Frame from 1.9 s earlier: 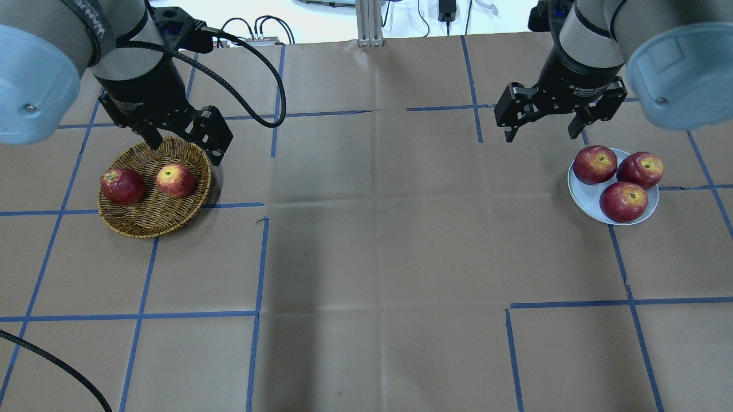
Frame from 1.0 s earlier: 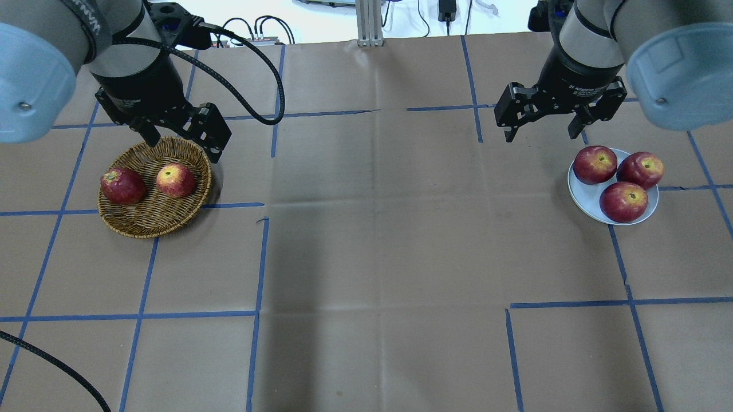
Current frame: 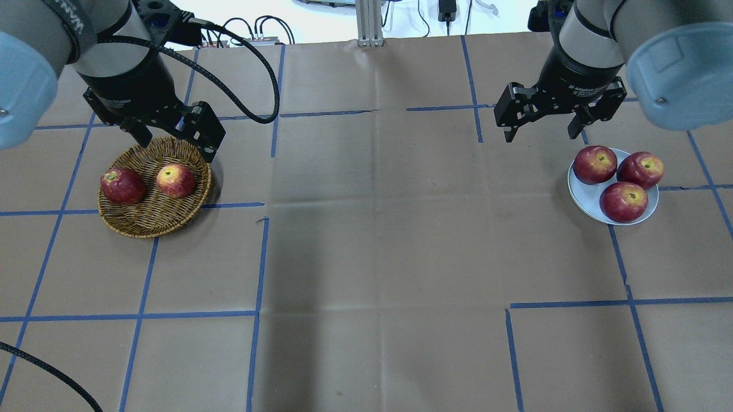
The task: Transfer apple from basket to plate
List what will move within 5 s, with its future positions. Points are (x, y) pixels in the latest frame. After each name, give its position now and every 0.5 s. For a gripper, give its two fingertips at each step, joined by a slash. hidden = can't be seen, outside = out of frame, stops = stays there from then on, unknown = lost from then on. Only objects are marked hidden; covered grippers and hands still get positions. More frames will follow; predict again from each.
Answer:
red-yellow apple: (175, 180) (175, 180) (175, 180) (175, 180) (175, 180) (195, 179) (247, 177) (299, 176) (335, 177) (353, 181) (372, 185)
robot's left gripper: (152, 143)/(210, 156) (134, 154)/(186, 166) (131, 171)/(172, 183) (147, 177)/(183, 189) (152, 185)/(186, 194) (164, 186)/(186, 191) (181, 164)/(199, 168) (265, 168)/(284, 169) (341, 185)/(361, 185) (361, 190)/(380, 191) (362, 194)/(382, 194)

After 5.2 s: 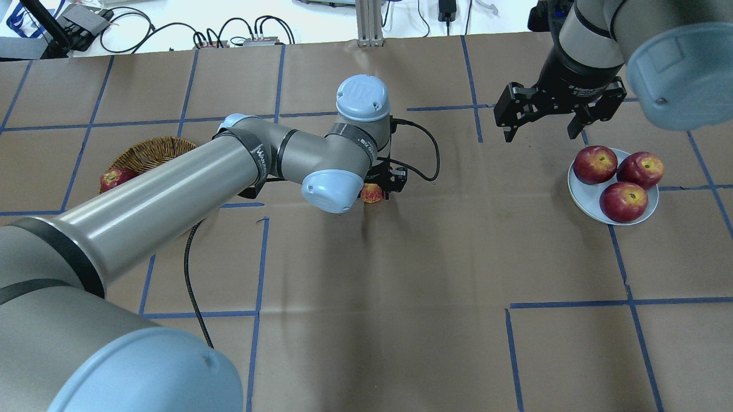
red-yellow apple: (373, 185) (373, 185) (373, 185) (373, 185) (373, 185) (373, 185) (373, 185) (373, 185) (389, 177) (461, 147) (533, 117)
robot's left gripper: (360, 191)/(385, 193) (332, 160)/(376, 163) (239, 123)/(295, 129) (157, 126)/(218, 129) (150, 122)/(209, 128) (153, 120)/(211, 126) (156, 128)/(213, 134) stops
robot's right gripper: (510, 136)/(568, 134) (509, 136)/(568, 134) (509, 136)/(567, 134) (501, 132)/(559, 131) (418, 140)/(470, 141) (365, 163)/(409, 165) (357, 178)/(397, 177) (357, 183)/(394, 182) (364, 178)/(386, 178) (395, 147)/(420, 148) (524, 115)/(552, 113)

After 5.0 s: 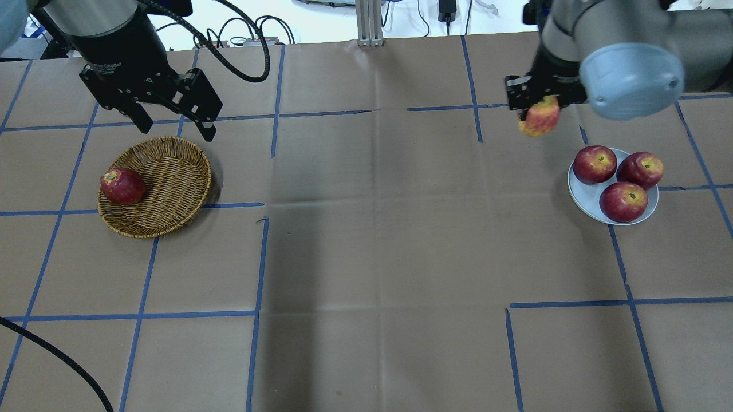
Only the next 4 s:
red-yellow apple: (539, 114) (628, 131) (645, 153) (639, 164) (637, 165) stops
robot's right gripper: (537, 114)/(565, 112) (632, 131)/(659, 127) (631, 159)/(654, 154) (627, 164)/(651, 159) (622, 157)/(666, 148) (612, 123)/(659, 112) (548, 132)/(601, 129) (510, 152)/(567, 153) (511, 145)/(569, 143)

